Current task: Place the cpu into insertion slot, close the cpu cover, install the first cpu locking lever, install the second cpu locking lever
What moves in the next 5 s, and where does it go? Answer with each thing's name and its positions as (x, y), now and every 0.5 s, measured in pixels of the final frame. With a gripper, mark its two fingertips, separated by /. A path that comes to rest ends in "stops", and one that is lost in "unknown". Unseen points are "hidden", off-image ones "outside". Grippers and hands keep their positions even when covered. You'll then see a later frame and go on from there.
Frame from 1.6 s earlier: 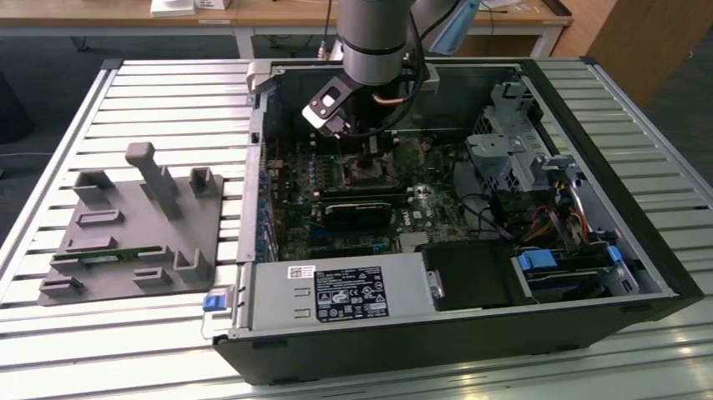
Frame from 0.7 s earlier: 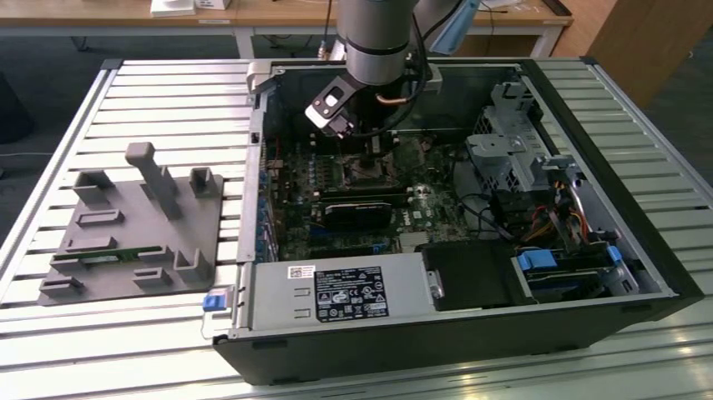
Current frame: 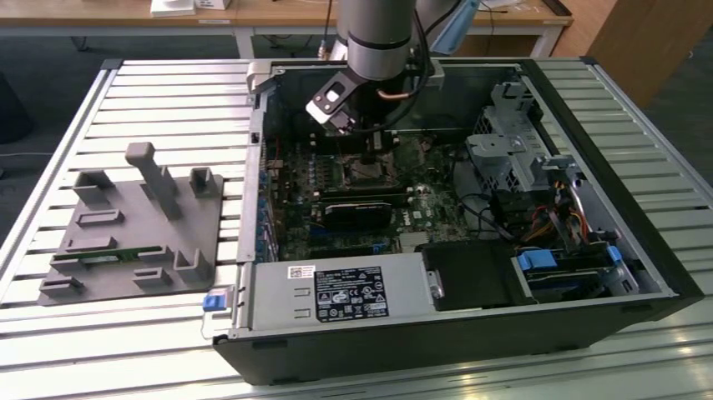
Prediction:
gripper: (368, 168)/(368, 168) (368, 162)/(368, 162) (369, 155)/(369, 154) (370, 147)/(370, 147) (370, 147)/(370, 147) (371, 149)/(371, 149) (373, 151)/(373, 151) (380, 150)/(380, 150) (385, 151)/(385, 151) (392, 151)/(392, 150) (397, 150)/(396, 150)

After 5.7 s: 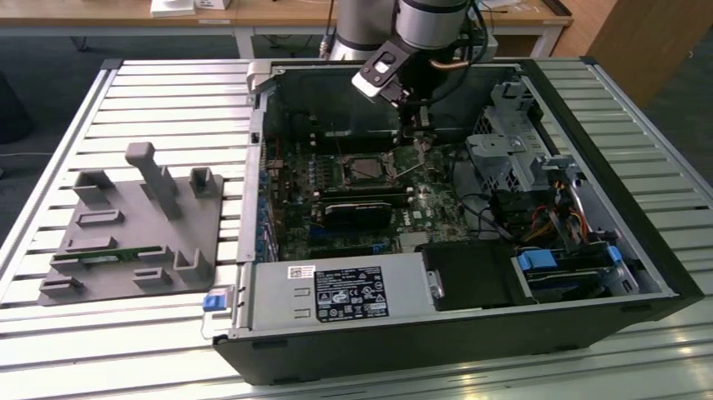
gripper: (404, 150)/(404, 150) (408, 151)/(408, 150) (411, 151)/(411, 151) (414, 152)/(414, 151) (416, 152)/(415, 152) (420, 152)/(420, 152) (424, 152)/(424, 151) (428, 151)/(428, 151) (431, 151)/(431, 150) stops

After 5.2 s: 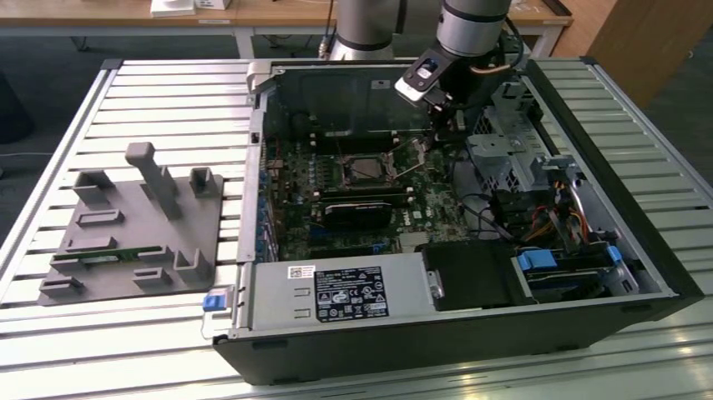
metal CPU socket cover: (405, 158) (405, 157) (405, 157) (404, 156) (403, 155) (400, 153) (398, 152) (397, 152) stops
gripper: (434, 153)/(433, 153) (433, 155)/(433, 155) (430, 155)/(430, 155) (427, 155)/(426, 155) (422, 155)/(422, 154) (416, 155)/(416, 155) (412, 155)/(412, 155) (412, 155)/(412, 155) (409, 155)/(409, 155) (406, 155)/(406, 155) (403, 156)/(403, 155)

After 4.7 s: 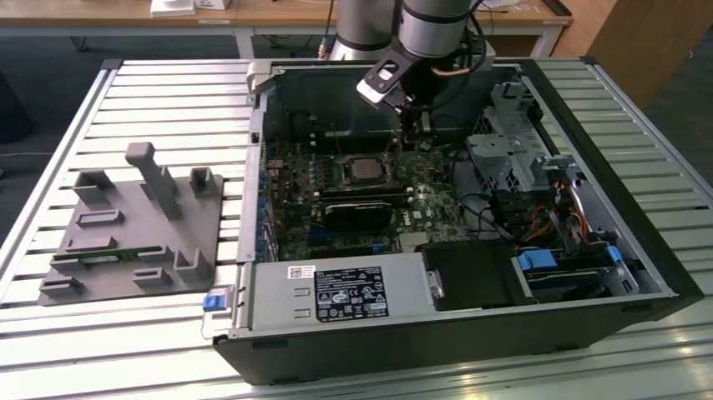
metal CPU socket cover: (392, 151) (391, 150) (389, 150) (378, 159) (367, 168) stops
gripper: (405, 155)/(405, 155) (402, 156)/(402, 155) (400, 156)/(400, 156) (397, 156)/(397, 156) (395, 156)/(395, 156) (392, 156)/(392, 156) (388, 158)/(388, 158) (383, 159)/(383, 159) (378, 160)/(378, 159) (375, 160)/(374, 160) (372, 160)/(372, 160)

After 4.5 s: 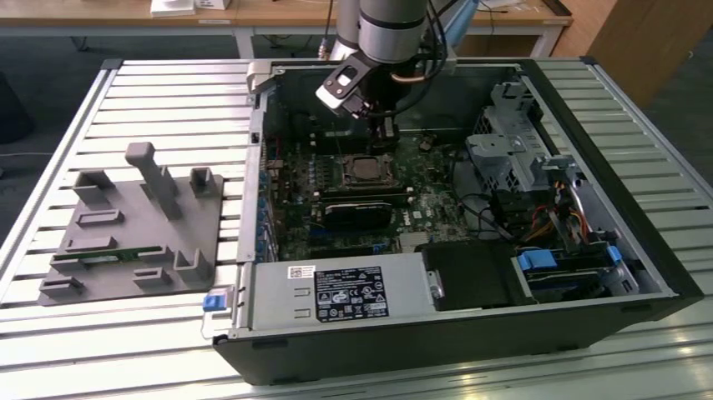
gripper: (375, 160)/(374, 160) (372, 160)/(372, 160) (371, 160)/(371, 160) (371, 159)/(371, 159) (372, 155)/(372, 155) (372, 152)/(372, 151) (373, 149)/(373, 148) stops

